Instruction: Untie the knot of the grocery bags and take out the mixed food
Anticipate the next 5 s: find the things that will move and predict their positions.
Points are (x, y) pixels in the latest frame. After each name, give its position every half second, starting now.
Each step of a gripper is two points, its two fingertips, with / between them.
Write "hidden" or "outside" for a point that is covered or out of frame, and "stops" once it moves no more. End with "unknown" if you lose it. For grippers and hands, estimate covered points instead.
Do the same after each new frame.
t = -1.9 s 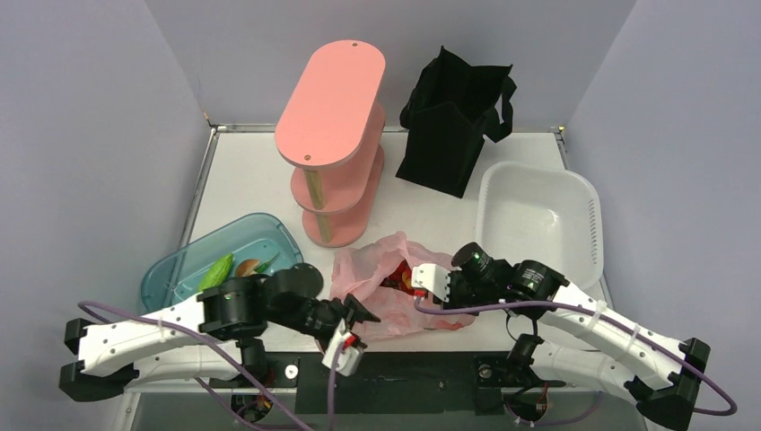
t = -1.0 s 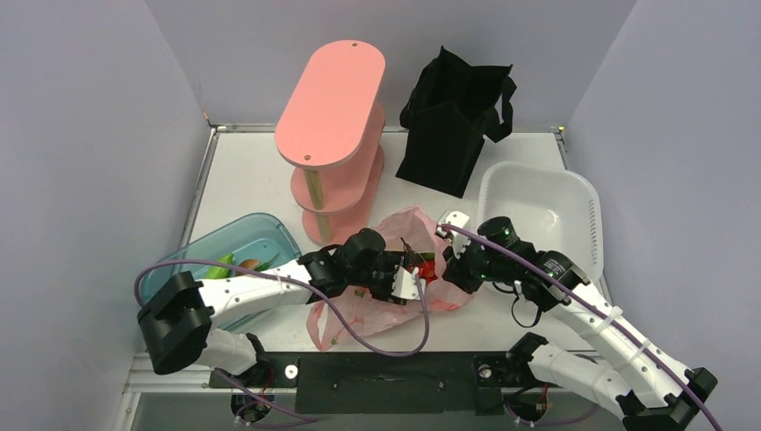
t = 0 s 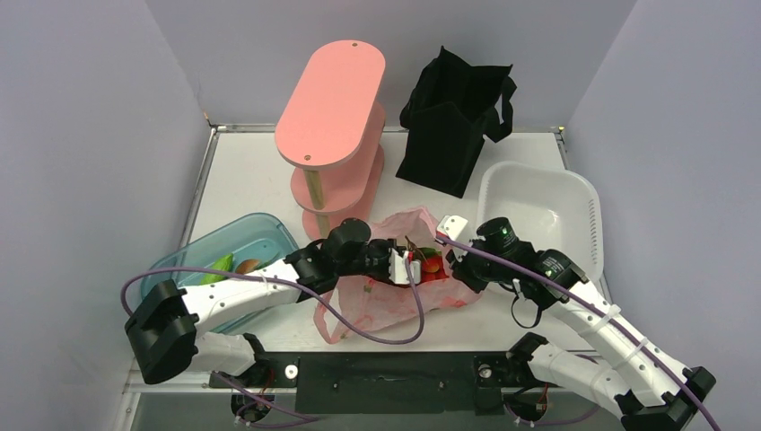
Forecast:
pink plastic bag: (394, 277) (394, 277) (394, 276) (394, 270) (394, 267) (394, 267) (394, 266) (394, 265) (394, 264) (394, 264) (394, 256)
bunch of red fruit: (420, 267) (419, 267) (418, 265) (415, 261) (409, 256) (401, 248) (399, 238) (435, 189) (512, 164) (544, 210) (540, 246)
robot's left gripper: (410, 254)/(410, 254) (409, 255)/(409, 270) (407, 256)/(407, 262) (415, 240)/(414, 252) (403, 234)/(403, 247) (400, 223)/(400, 236) (393, 218)/(395, 232) (369, 208)/(374, 225) (380, 243)/(381, 262) (394, 269)/(394, 281) (392, 249)/(393, 268)
robot's right gripper: (456, 273)/(456, 273) (454, 271)/(454, 271) (455, 270)/(455, 270) (450, 264)/(450, 264) (432, 245)/(449, 229) (408, 232)/(427, 208) (406, 221)/(406, 221) (435, 175)/(435, 175) (525, 139)/(525, 139) (553, 201)/(553, 201) (544, 224)/(564, 222)

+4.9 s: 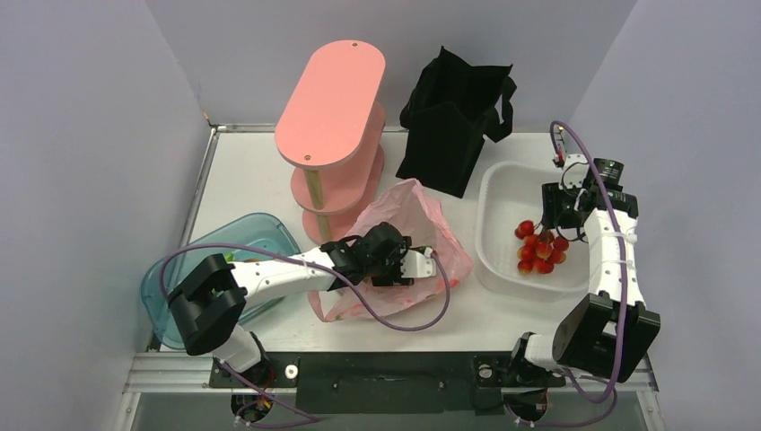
white radish with green leaves: (395, 255) (396, 256) (397, 256) (398, 252) (388, 257) (325, 198) (263, 196) (224, 260) (227, 260) (235, 264) (242, 273)
brown mushroom: hidden hidden hidden hidden (251, 273) (251, 273) (251, 273) (251, 273) (253, 272) (260, 270) (276, 265)
robot's left gripper: (393, 251)/(394, 269) (392, 243)/(392, 262) (394, 246)/(394, 261) (398, 234)/(399, 252) (385, 261)/(379, 280) (354, 170)/(362, 190) (229, 208)/(245, 218) (216, 257)/(228, 266) (214, 251)/(226, 262) (216, 239)/(236, 256) (265, 194)/(286, 228)
robot's right gripper: (546, 223)/(562, 222) (537, 217)/(561, 216) (515, 199)/(538, 196) (490, 179)/(510, 174) (484, 174)/(503, 169) (480, 171)/(498, 167) (473, 190)/(491, 184) (476, 212)/(494, 203) stops

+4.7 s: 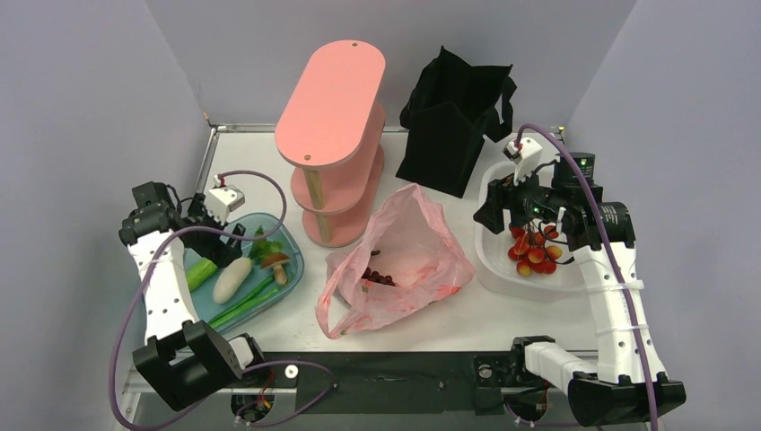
pink plastic bag: (396, 262) (396, 262) (395, 261) (394, 259) (393, 257) (391, 256) (390, 256) (390, 259) (393, 265) (398, 258) (413, 251)
bunch of dark grapes: (375, 276) (375, 276) hidden hidden hidden hidden hidden hidden hidden (396, 269) (408, 255)
robot's left gripper: (218, 233)/(241, 252) (330, 190)/(341, 232) (388, 255)/(391, 284) (392, 253)/(397, 272) (379, 251)/(384, 272) (381, 238)/(383, 256) (382, 257)/(384, 270) (379, 267)/(382, 284) (386, 276)/(389, 291) (400, 266)/(400, 266) (408, 242)/(408, 242)

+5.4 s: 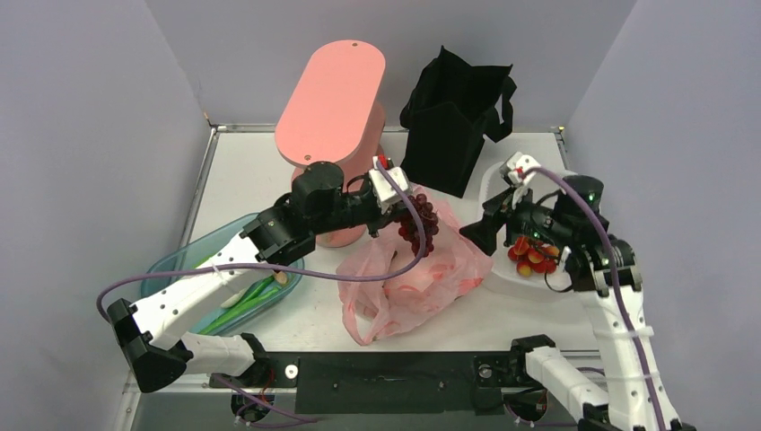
pink plastic bag: (410, 269) (410, 269) (410, 269) (410, 269) (410, 269) (409, 271) (405, 275) (399, 282) (398, 281) (394, 278) (388, 281)
bunch of dark grapes: (419, 225) (423, 229) (423, 237) (450, 224) (548, 194) (552, 236) (554, 257) (555, 258) hidden hidden hidden
robot's left gripper: (413, 206)/(413, 206) (422, 198)/(422, 198) (424, 204)/(424, 204) (394, 155)/(403, 175) (423, 242)/(426, 267) (406, 268)/(407, 292) (387, 275)/(385, 302) (381, 274)/(378, 301) (381, 273)/(377, 300) (357, 268)/(356, 292) (403, 270)/(404, 288)
robot's right gripper: (462, 227)/(481, 206) (414, 232)/(432, 197) (406, 219)/(410, 212) (435, 207)/(439, 200) (544, 167)/(552, 166) (532, 225)/(563, 218) (462, 227)/(485, 205) (435, 259)/(454, 234) (433, 256)/(456, 227) (453, 266)/(456, 262) (441, 277)/(441, 277)

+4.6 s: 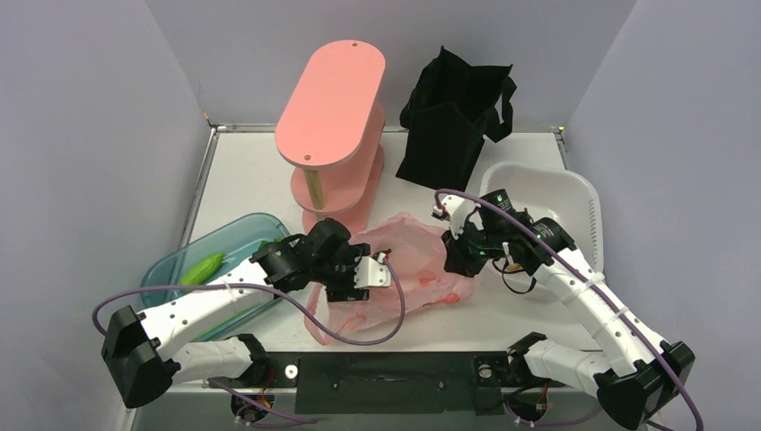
pink plastic bag: (391, 277) (386, 282) (389, 269) (391, 272) (393, 277) (402, 271) (409, 267) (408, 265) (418, 235) (485, 118) (611, 54)
dark green chili pepper: hidden hidden hidden hidden (397, 261) (402, 207) (284, 222) (250, 263) (254, 269) stops
robot's left gripper: (359, 269)/(358, 291) (403, 269)/(405, 285) (374, 254)/(382, 271) (374, 272)/(379, 281) (410, 260)/(410, 261) (411, 202)/(412, 205) (285, 210)/(287, 211) (229, 250)/(234, 251) (213, 254)/(242, 262) (186, 209)/(225, 216) (197, 168)/(238, 178)
robot's right gripper: (447, 268)/(447, 268) (440, 276)/(440, 276) (444, 277)/(444, 277) (447, 278)/(447, 278) (448, 270)/(448, 270) (456, 259)/(456, 259) (466, 246)/(466, 246) (461, 245)/(461, 245) (470, 212)/(470, 212) (556, 104)/(556, 104) (670, 73)/(670, 73)

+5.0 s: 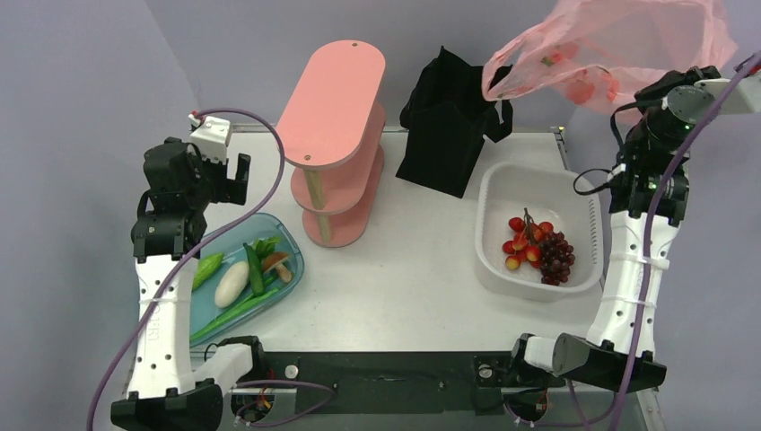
pink plastic bag: (621, 50) (601, 78) (581, 106) (568, 128) (578, 126) (576, 125) (569, 123) (562, 124) (557, 128) (552, 132) (552, 132)
black fabric bag: (454, 123) (454, 123) (454, 123) (454, 123) (454, 123) (449, 127) (435, 156) (429, 197) (436, 205) (443, 214) (440, 229)
robot's left gripper: (198, 167)/(239, 176) (201, 135)/(246, 146) (211, 137)/(254, 149) (221, 139)/(263, 150) (222, 142)/(263, 153) (222, 144)/(263, 156) (233, 140)/(272, 153) (317, 163)/(338, 197) (402, 217)/(403, 260) (412, 240)/(406, 260) (408, 295)/(407, 297)
robot's right gripper: (673, 75)/(673, 75) (650, 113)/(650, 113) (597, 105)/(617, 127) (518, 92)/(554, 87) (456, 130)/(480, 106) (450, 135)/(450, 135) (438, 171)/(438, 171) (443, 259)/(443, 252) (446, 270)/(445, 264) (449, 283)/(449, 274) (452, 298)/(454, 277)

